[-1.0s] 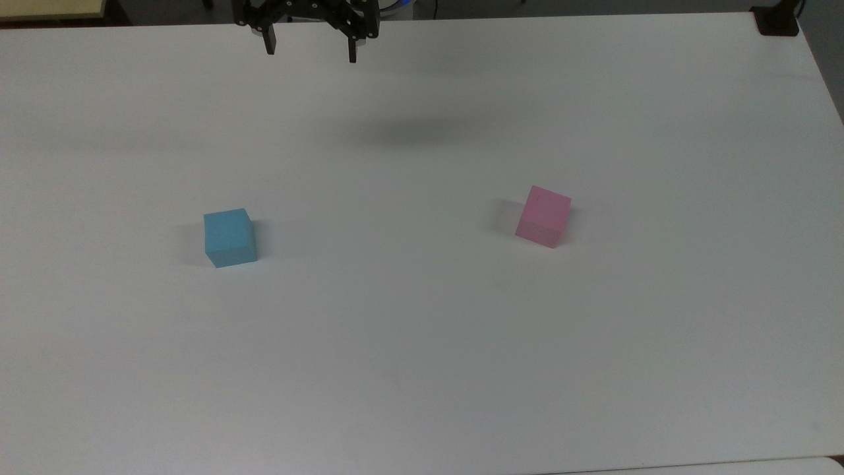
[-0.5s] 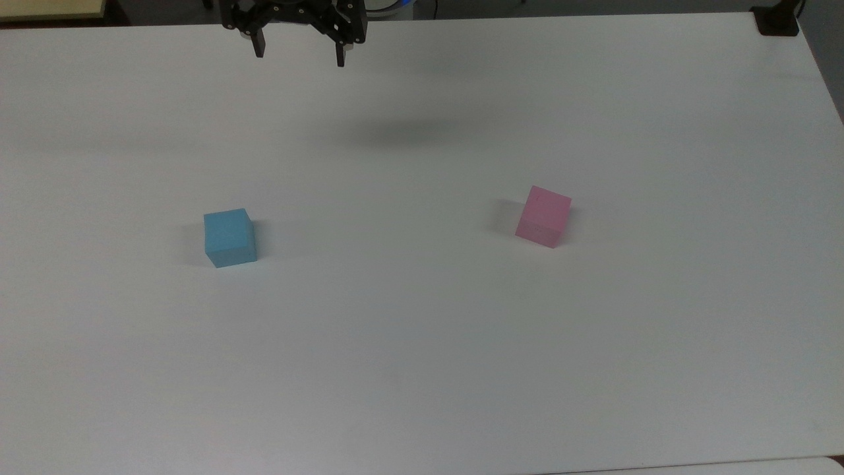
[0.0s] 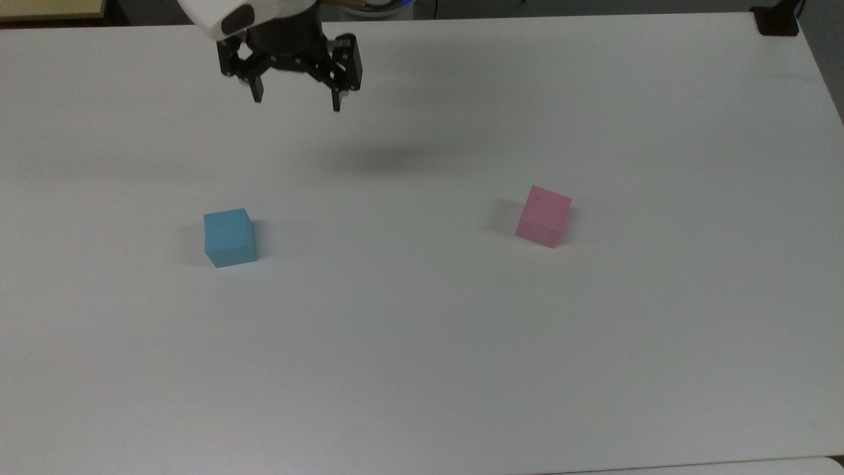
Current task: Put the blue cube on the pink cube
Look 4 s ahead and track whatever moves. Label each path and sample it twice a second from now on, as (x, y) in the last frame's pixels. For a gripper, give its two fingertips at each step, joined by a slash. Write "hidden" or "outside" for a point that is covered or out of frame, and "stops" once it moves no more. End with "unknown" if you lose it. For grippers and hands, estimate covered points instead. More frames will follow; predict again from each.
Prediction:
blue cube: (231, 237) (231, 237) (231, 237) (260, 247) (410, 213) (537, 187) (572, 191) (562, 202) (563, 201)
black robot gripper: (259, 102)/(336, 111) (189, 179)/(260, 187) (190, 222)/(257, 218) (234, 242)/(282, 241) (387, 211)/(432, 205) (517, 187)/(563, 175) (553, 193)/(597, 178) (539, 206)/(589, 191) (501, 156)/(570, 148)

